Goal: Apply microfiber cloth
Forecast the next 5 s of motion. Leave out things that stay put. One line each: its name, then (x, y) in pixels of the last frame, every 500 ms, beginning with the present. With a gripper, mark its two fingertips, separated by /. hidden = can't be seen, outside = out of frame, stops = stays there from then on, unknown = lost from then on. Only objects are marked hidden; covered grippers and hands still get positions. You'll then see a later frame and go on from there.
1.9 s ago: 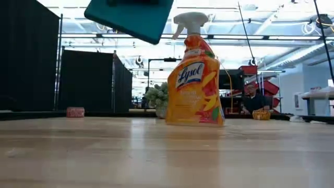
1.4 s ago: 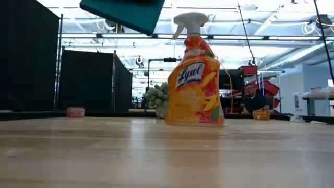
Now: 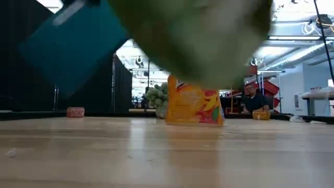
teal tablet: (76, 42) (52, 86) (44, 113) (44, 123) stops
green microfiber cloth: (196, 27) (247, 65) (250, 72) (252, 77) (255, 84) (267, 102) (275, 123) (274, 129) stops
left gripper: (96, 6)/(93, 8) (78, 73)/(75, 73) (67, 103)/(71, 101) (69, 84)/(76, 82) (79, 43)/(83, 41) (86, 19)/(89, 17) (86, 23)/(89, 20) (90, 27)/(93, 25) (97, 27)/(99, 25) (101, 26)/(104, 24) (103, 25)/(106, 23)
right gripper: outside (292, 25)/(300, 25) (292, 24)/(300, 24) (285, 33)/(292, 33) (272, 50)/(278, 48) (252, 46)/(257, 45) (241, 36)/(245, 36) (234, 41)/(237, 40) (234, 46)/(236, 44) (240, 50)/(243, 49) (243, 55)/(246, 54)

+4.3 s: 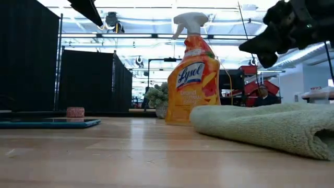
left gripper: (100, 26)/(103, 24) (102, 25)/(105, 23) (101, 18)/(104, 16) (99, 5)/(103, 6) (100, 0)/(108, 7) (97, 7)/(108, 21) (85, 17)/(94, 30) (79, 39)/(88, 50) (82, 40)/(89, 50) stops
right gripper: (239, 48)/(242, 47) (242, 53)/(245, 52) (246, 54)/(249, 53) (254, 48)/(257, 48) (259, 47)/(262, 46) stops

